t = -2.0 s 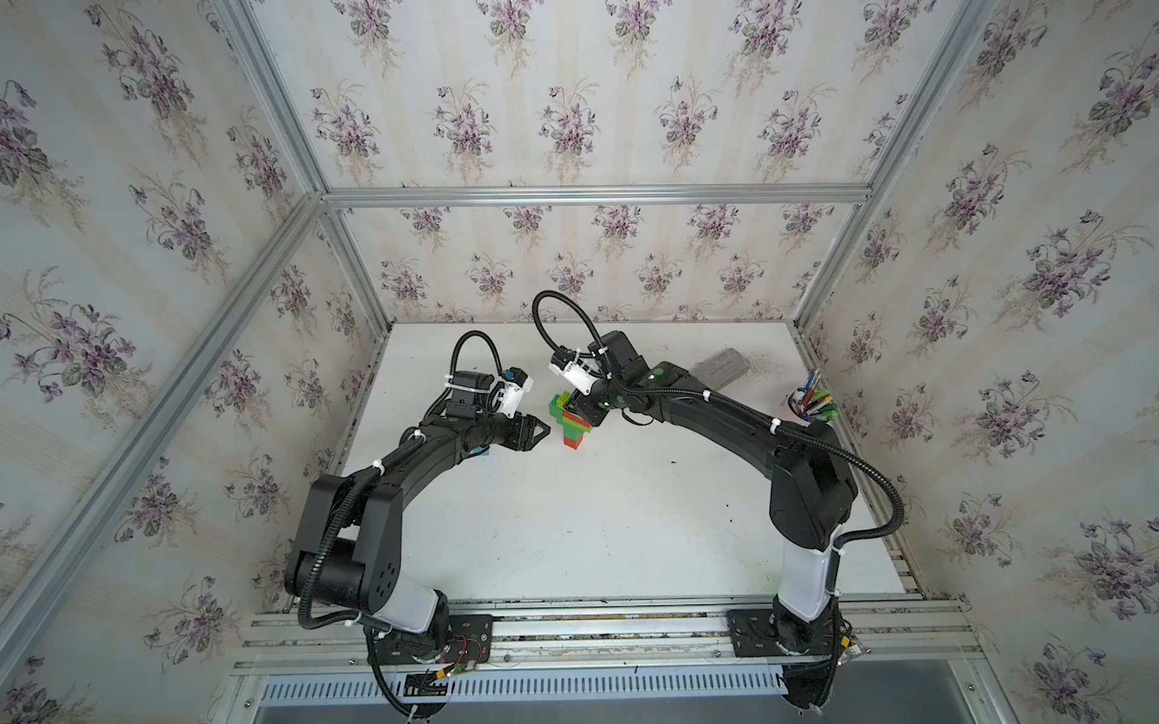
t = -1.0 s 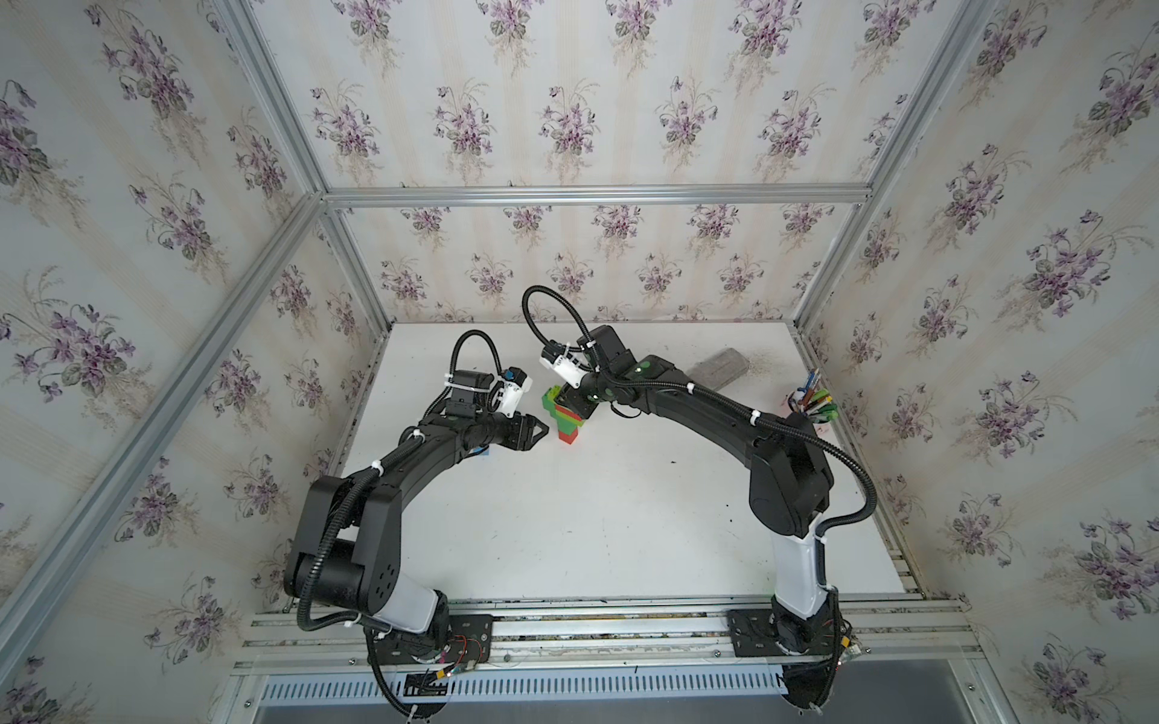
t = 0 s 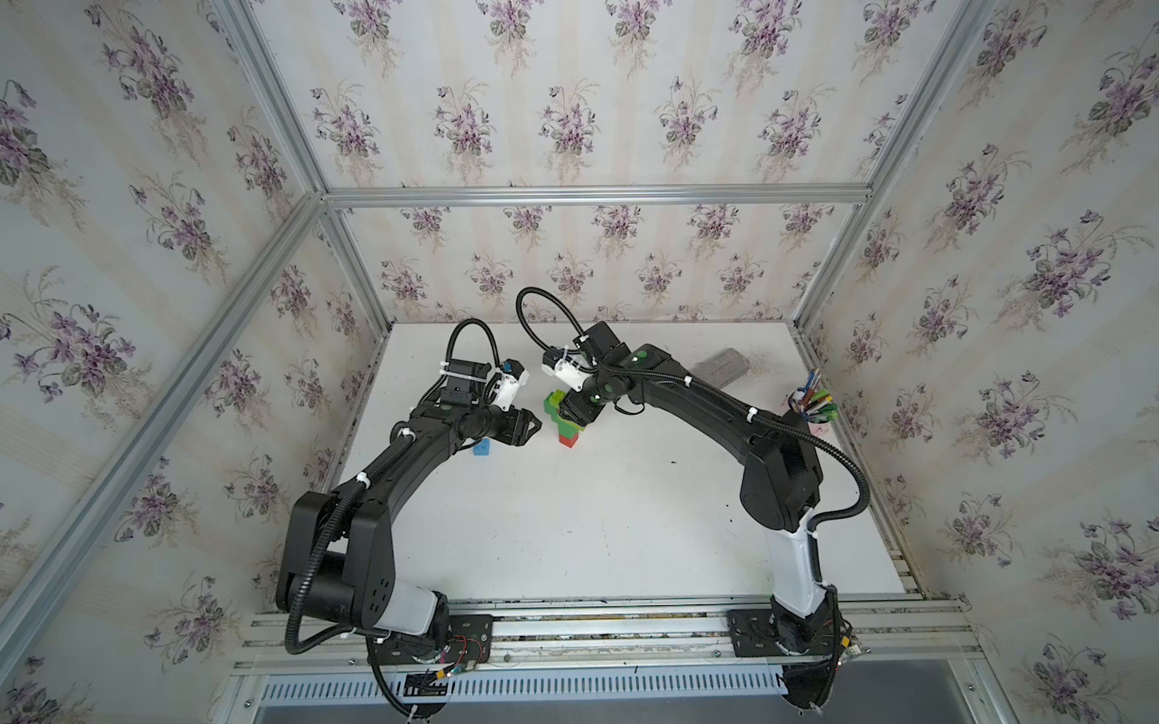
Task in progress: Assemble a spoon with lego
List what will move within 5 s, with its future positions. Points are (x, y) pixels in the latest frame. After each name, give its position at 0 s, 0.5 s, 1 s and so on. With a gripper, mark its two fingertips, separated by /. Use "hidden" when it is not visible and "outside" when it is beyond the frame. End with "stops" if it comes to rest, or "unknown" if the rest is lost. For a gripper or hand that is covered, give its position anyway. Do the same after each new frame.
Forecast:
small blue lego brick: (482, 447) (482, 447) (482, 447) (483, 449) hidden hidden (536, 501) hidden hidden hidden hidden
robot's left gripper: (517, 417)/(540, 425) (472, 437)/(499, 442) (470, 446)/(497, 451) (479, 448)/(489, 450) (498, 470)/(510, 474) (525, 496)/(540, 502) (491, 450)/(520, 452) (430, 435)/(458, 428) stops
robot's right gripper: (562, 414)/(577, 394) (575, 408)/(594, 383) (592, 398)/(613, 374) (602, 394)/(623, 371) (625, 410)/(647, 386) (630, 425)/(651, 401) (603, 458)/(621, 426) (524, 515)/(542, 486) (520, 515)/(536, 491) (523, 508)/(539, 486) (524, 504)/(540, 484)

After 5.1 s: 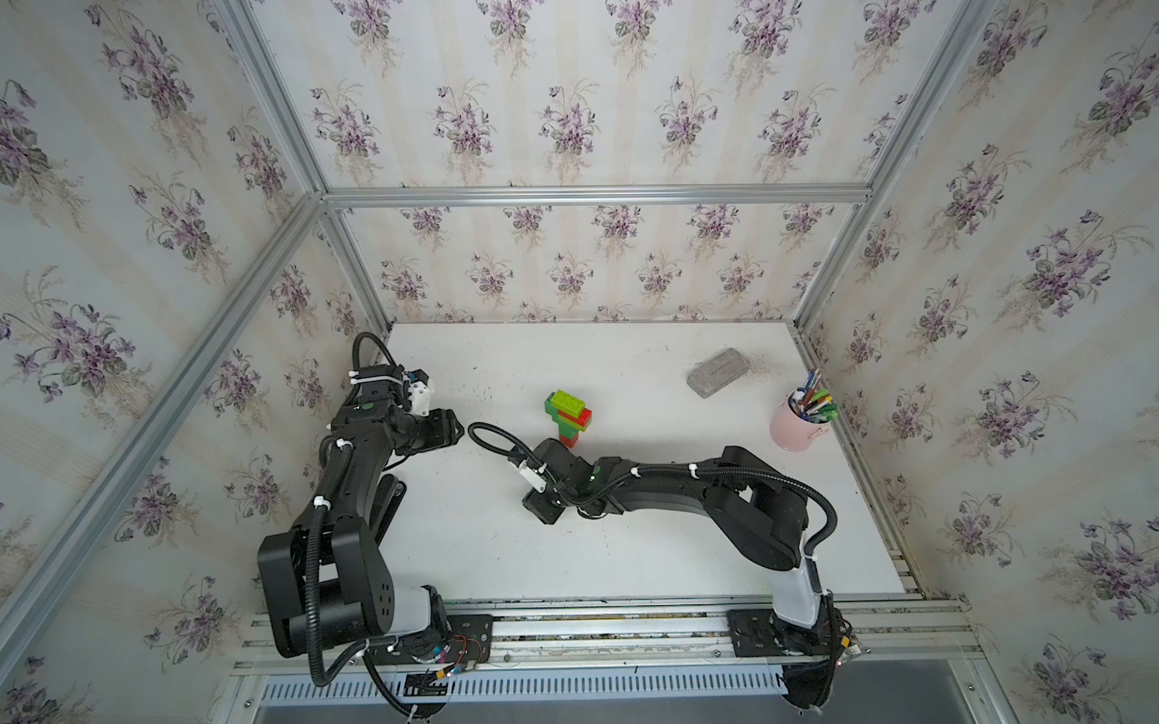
robot's left gripper: (436, 438)/(462, 431) (438, 437)/(464, 431) (489, 443)/(513, 445) (524, 432)/(548, 443) stops
robot's right gripper: (525, 505)/(541, 485) (533, 502)/(540, 493) (543, 401)/(552, 391) (555, 386)/(563, 375) (562, 394)/(569, 384) (564, 397)/(571, 387) (565, 401)/(571, 391) (564, 403)/(571, 394) stops

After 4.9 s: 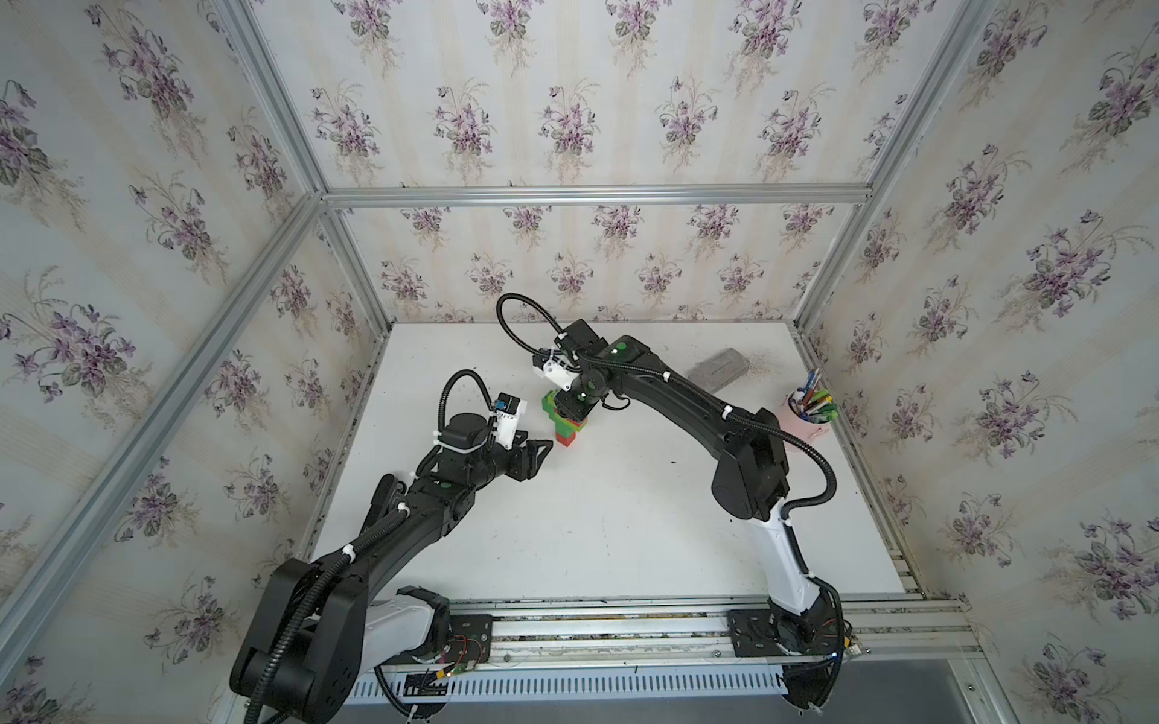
green, red and lime lego assembly: (565, 416) (574, 413) (567, 450) (559, 459) (560, 455) (562, 449) (565, 443) (575, 442) (581, 441) (584, 443) (589, 449)
robot's left gripper: (529, 435)/(552, 444) (519, 409)/(545, 420) (519, 396)/(545, 406) (527, 407)/(552, 415) (530, 425)/(554, 432) (530, 433)/(554, 439) (530, 437)/(555, 442) (530, 441)/(556, 446) (536, 443)/(563, 446) (562, 454)/(590, 461) (515, 419)/(553, 429)
robot's right gripper: (561, 413)/(570, 402) (574, 405)/(583, 397) (581, 447)/(585, 447) (572, 448)/(574, 449) (570, 452)/(572, 454) (576, 445)/(578, 449) (571, 435)/(581, 439) (580, 432)/(597, 436) (604, 422)/(628, 427) (625, 396)/(653, 399) (690, 399)/(728, 400)

